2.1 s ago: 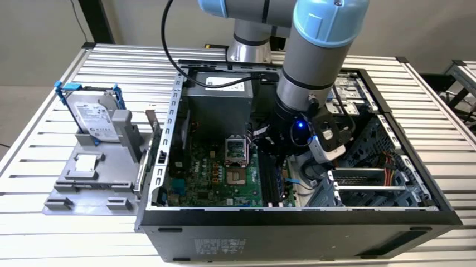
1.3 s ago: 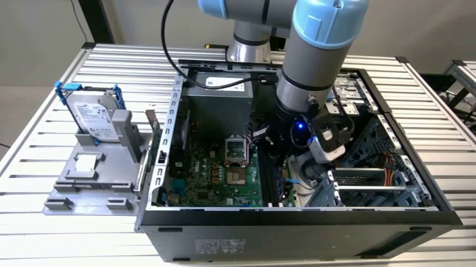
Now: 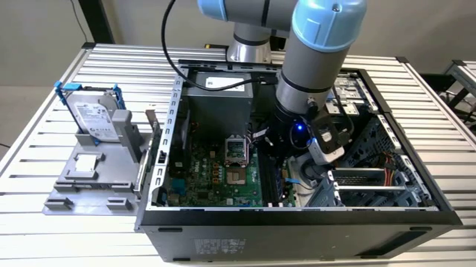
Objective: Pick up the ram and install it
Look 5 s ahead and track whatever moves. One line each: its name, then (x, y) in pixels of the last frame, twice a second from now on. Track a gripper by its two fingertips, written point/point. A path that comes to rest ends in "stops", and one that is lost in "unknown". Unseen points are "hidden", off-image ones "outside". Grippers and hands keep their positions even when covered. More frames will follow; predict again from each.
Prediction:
gripper: (277, 165)/(277, 165) (276, 166)/(276, 166) (276, 166)/(276, 166) (297, 162)/(257, 161) (300, 156)/(258, 155) (288, 155)/(271, 155) (279, 157)/(279, 157) stops

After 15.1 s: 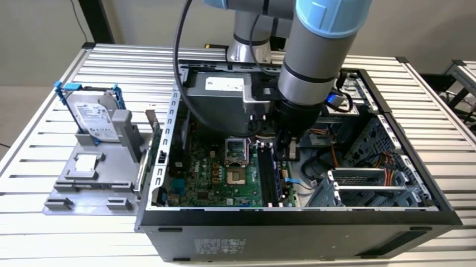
gripper: (277, 159)/(277, 159) (277, 161)/(277, 161) (277, 161)/(277, 161) (277, 161)/(277, 161) (278, 161)/(278, 161) (277, 163)/(277, 163) (277, 165)/(277, 165) (278, 160)/(278, 160) (281, 154)/(281, 154) (283, 147)/(283, 147) (286, 140)/(286, 140)

